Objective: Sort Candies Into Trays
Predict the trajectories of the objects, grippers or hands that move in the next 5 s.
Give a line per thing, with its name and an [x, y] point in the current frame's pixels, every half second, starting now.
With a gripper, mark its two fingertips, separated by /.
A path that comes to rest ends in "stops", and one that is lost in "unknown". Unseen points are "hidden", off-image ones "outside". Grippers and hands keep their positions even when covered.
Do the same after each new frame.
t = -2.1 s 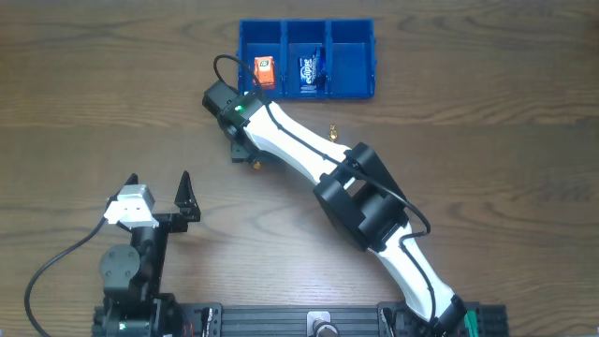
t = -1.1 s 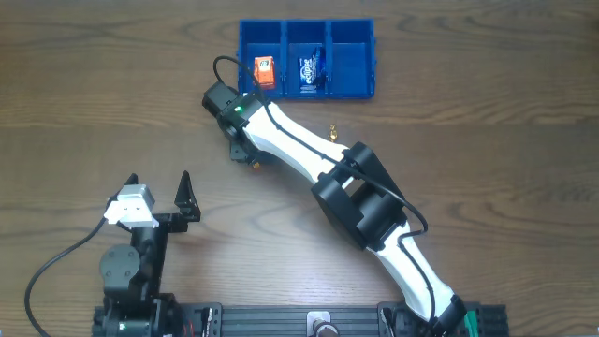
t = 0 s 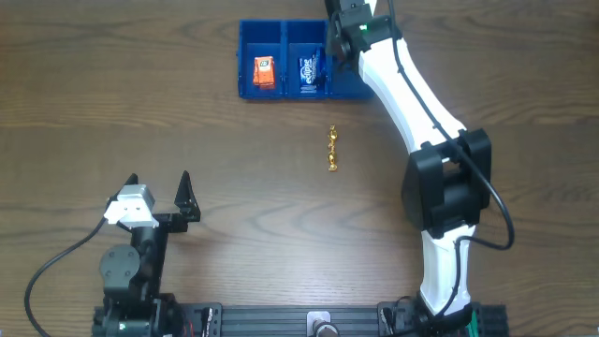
robot's right gripper: [354, 28]/[359, 29] [353, 14]/[358, 14] [334, 12]/[378, 19] [319, 73]/[370, 73] [313, 158]/[355, 159] [312, 154]/[350, 157] [316, 147]/[352, 150] [320, 150]/[348, 153] [331, 152]/[335, 153] [347, 120]/[351, 120] [363, 28]/[367, 28]

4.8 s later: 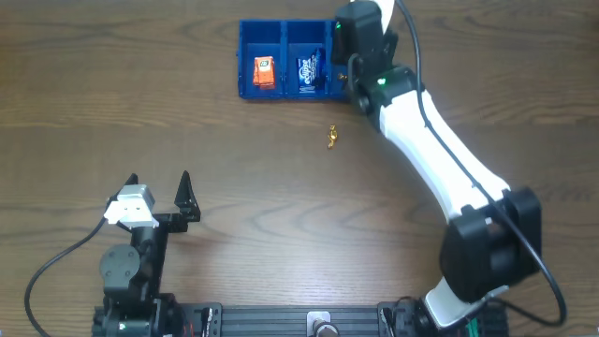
gold-wrapped candy: [332, 137] [332, 137] [332, 137] [332, 137] hidden hidden hidden hidden hidden [348, 80] [345, 81]
robot's right gripper: [357, 21]/[362, 22] [353, 35]/[370, 37] [341, 50]/[386, 53] [311, 119]/[353, 118] [312, 133]/[351, 133] [313, 127]/[346, 129] [328, 129]/[335, 130] [339, 104]/[343, 105] [370, 21]/[375, 21] [357, 35]/[371, 36] [338, 35]/[384, 37]

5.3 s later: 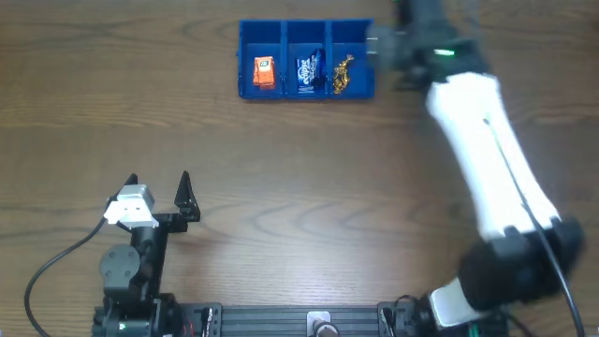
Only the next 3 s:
robot's right gripper: [376, 34]/[427, 37] [467, 103]/[526, 119] [422, 154]/[475, 158] [426, 159]/[478, 164] [423, 167]/[475, 170] stops

